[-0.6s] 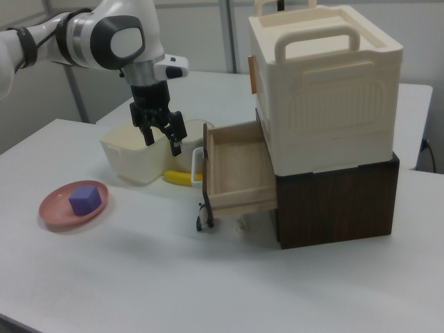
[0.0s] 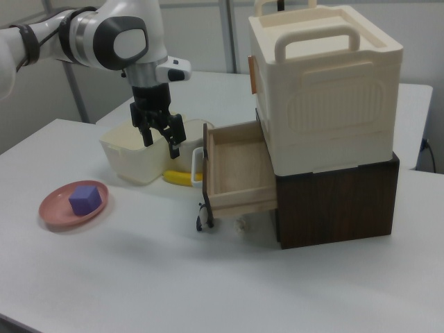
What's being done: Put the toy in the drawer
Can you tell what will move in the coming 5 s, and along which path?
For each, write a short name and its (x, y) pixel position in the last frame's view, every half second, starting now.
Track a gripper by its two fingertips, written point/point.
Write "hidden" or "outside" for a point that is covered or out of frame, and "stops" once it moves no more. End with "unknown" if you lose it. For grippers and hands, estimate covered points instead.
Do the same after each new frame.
black and white penguin toy: (204, 216) (204, 216) (204, 216) (204, 216) (204, 216) (204, 216) (204, 216) (204, 216) (204, 216) (204, 216) (212, 213)
gripper: (175, 157)/(151, 146) (180, 155)/(155, 144) (181, 155)/(155, 145) (178, 165)/(150, 156) (165, 179)/(134, 175) (169, 193)/(137, 191) (174, 190)/(144, 185) (176, 174)/(147, 169) (177, 196)/(149, 195) (196, 213)/(170, 216) (209, 213)/(185, 216)

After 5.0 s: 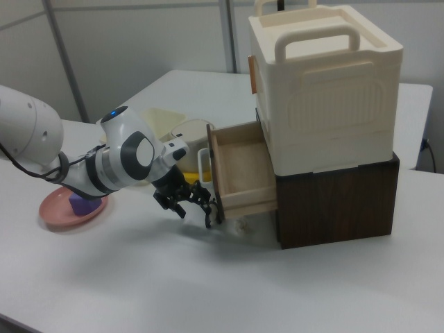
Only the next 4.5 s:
black and white penguin toy: (213, 213) (213, 213) (213, 213) (185, 199) (151, 182) (179, 176) (223, 171) (249, 168) (247, 168) (245, 167)
wooden drawer with white handle: (246, 168) (252, 167) (258, 167) stops
gripper: (210, 212)/(186, 216) (218, 209)/(195, 216) (227, 210)/(205, 217) (213, 214)/(203, 217) (158, 198)/(148, 199) (187, 130)/(176, 131) (246, 140)/(235, 142) (264, 145)/(239, 146) (189, 149)/(168, 141) (177, 150)/(151, 144)

